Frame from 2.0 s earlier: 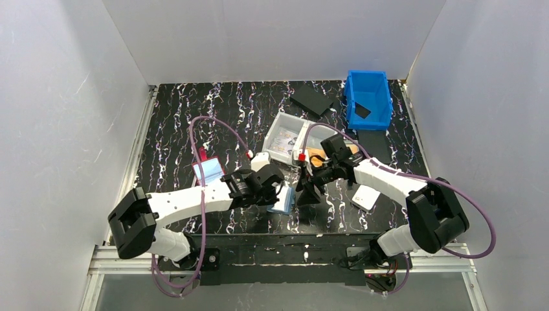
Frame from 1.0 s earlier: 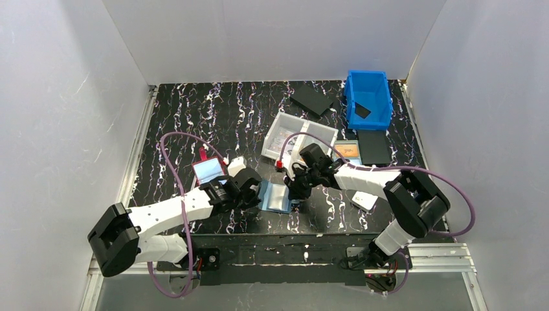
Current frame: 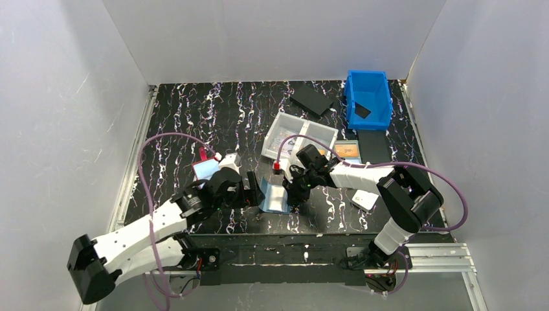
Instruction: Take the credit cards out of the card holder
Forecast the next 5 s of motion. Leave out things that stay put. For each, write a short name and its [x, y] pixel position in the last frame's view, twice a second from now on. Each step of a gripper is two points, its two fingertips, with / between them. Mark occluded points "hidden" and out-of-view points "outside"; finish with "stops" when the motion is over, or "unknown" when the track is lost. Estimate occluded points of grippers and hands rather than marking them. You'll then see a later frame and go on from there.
blue card holder: [274, 198] [275, 198] [276, 198] hidden [276, 199] [276, 200] [275, 201] [270, 204] [263, 208] [258, 210] [258, 210]
robot's left gripper: [242, 199]/[264, 197] [266, 194]/[283, 195] [283, 205]/[301, 210] [275, 201]/[291, 205] [267, 198]/[283, 201] [268, 199]/[284, 201] [268, 200]/[281, 201] [262, 206]/[275, 206] [256, 209]/[267, 207] [252, 212]/[263, 208] [251, 213]/[263, 208]

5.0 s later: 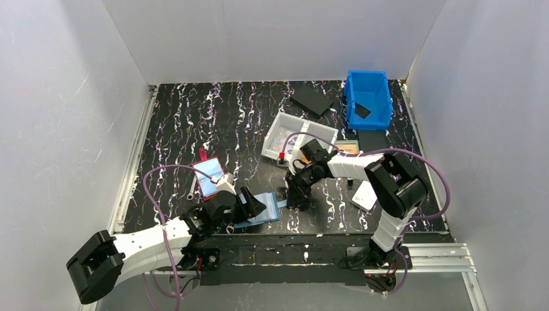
blue card holder: [258, 210] [260, 210] [266, 207] [270, 203] [275, 199] [277, 197] stops
robot's left gripper: [252, 212]/[264, 207] [253, 214]/[256, 213] [262, 209]/[262, 209] [274, 199]/[279, 198] [262, 202]/[266, 200] [254, 197]/[262, 195] [274, 197]/[281, 196] [278, 190]/[284, 189] [281, 205]/[287, 206] [284, 209]/[290, 211] [277, 204]/[284, 205]
robot's right gripper: [287, 204]/[288, 203] [286, 208]/[287, 205] [287, 206]/[287, 202] [288, 200]/[290, 195] [288, 198]/[290, 194] [290, 196]/[293, 191] [291, 194]/[294, 190] [291, 196]/[293, 192] [286, 199]/[288, 196] [277, 210]/[278, 206] [279, 204]/[281, 198]

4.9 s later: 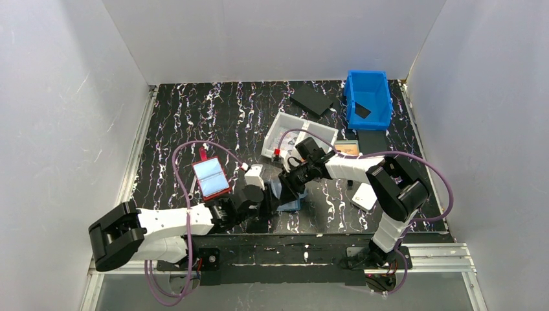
robot's left gripper: [275, 201]/[279, 201] [255, 204]/[258, 204] [263, 196]/[271, 195] [287, 198]/[291, 198] [273, 200]/[279, 200] [272, 203]/[279, 203] [276, 204]/[288, 203] [278, 203]/[290, 203] [282, 201]/[295, 200] [283, 202]/[287, 201] [282, 202]/[284, 202]
robot's right gripper: [279, 203]/[282, 197] [281, 201]/[283, 195] [284, 196]/[284, 194] [293, 186]/[293, 186] [292, 187]/[293, 186] [291, 191]/[292, 190] [290, 193]/[292, 191] [289, 191]/[292, 190] [287, 193]/[289, 192] [284, 192]/[287, 191] [291, 189]/[294, 187]

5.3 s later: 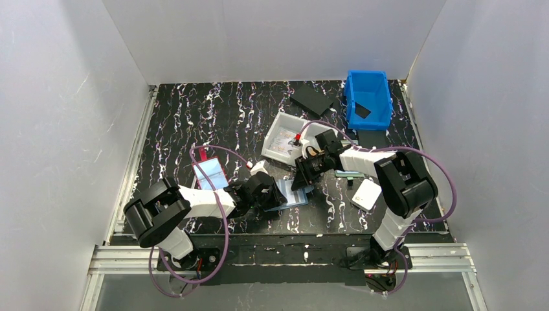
robot's left gripper: [282, 202]/[284, 202] [282, 202]/[284, 201] [282, 202]/[284, 201] [282, 202]/[284, 202] [282, 202]/[284, 201] [282, 202]/[284, 202] [279, 203]/[282, 202] [271, 204]/[276, 202] [261, 206]/[267, 203] stops
robot's right gripper: [291, 188]/[295, 186] [293, 187]/[296, 184] [294, 186]/[298, 183] [294, 186]/[298, 184] [294, 188]/[297, 186] [290, 189]/[292, 188] [290, 190]/[290, 190] [292, 188]/[292, 188] [291, 189]/[291, 189] [284, 195]/[285, 194] [277, 207]/[279, 203]

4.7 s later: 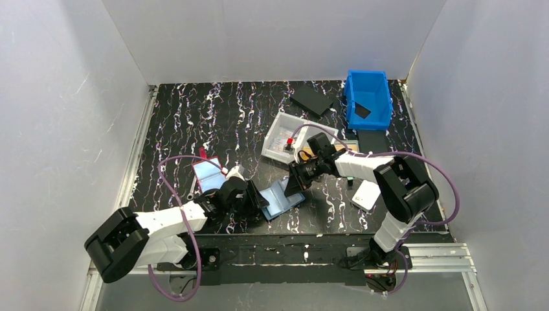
robot's right gripper: [284, 195]/[285, 194] [277, 207]/[279, 203] [275, 214]/[278, 208] [278, 208]/[281, 204] [280, 205]/[281, 204] [280, 206]/[281, 205] [280, 206]/[281, 205] [280, 206]/[281, 205] [280, 206]/[281, 205] [282, 206]/[283, 204] [285, 197]/[287, 194]

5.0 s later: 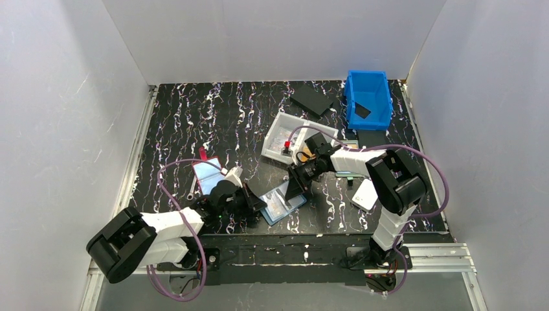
silver credit card: [275, 205] [279, 206] [281, 206] [281, 206] [283, 204] [287, 202] [290, 199] [292, 195] [296, 192] [305, 177] [307, 165]
robot's left gripper: [266, 204]/[266, 204] [269, 207]/[270, 207] [275, 204]/[276, 204] [277, 204]/[277, 204] [281, 200]/[281, 200] [284, 197]/[284, 197] [278, 197]/[278, 196] [272, 199]/[272, 199] [258, 189]/[261, 188] [249, 186]/[261, 187] [287, 171]/[298, 175]
robot's right gripper: [285, 199]/[286, 196] [285, 198]/[287, 195] [286, 199]/[288, 197] [289, 195]/[292, 193] [289, 193]/[291, 190] [289, 193]/[290, 191] [291, 191]/[291, 191] [296, 188]/[296, 188] [302, 182]/[302, 182] [315, 161]/[315, 161] [314, 157]/[314, 157]

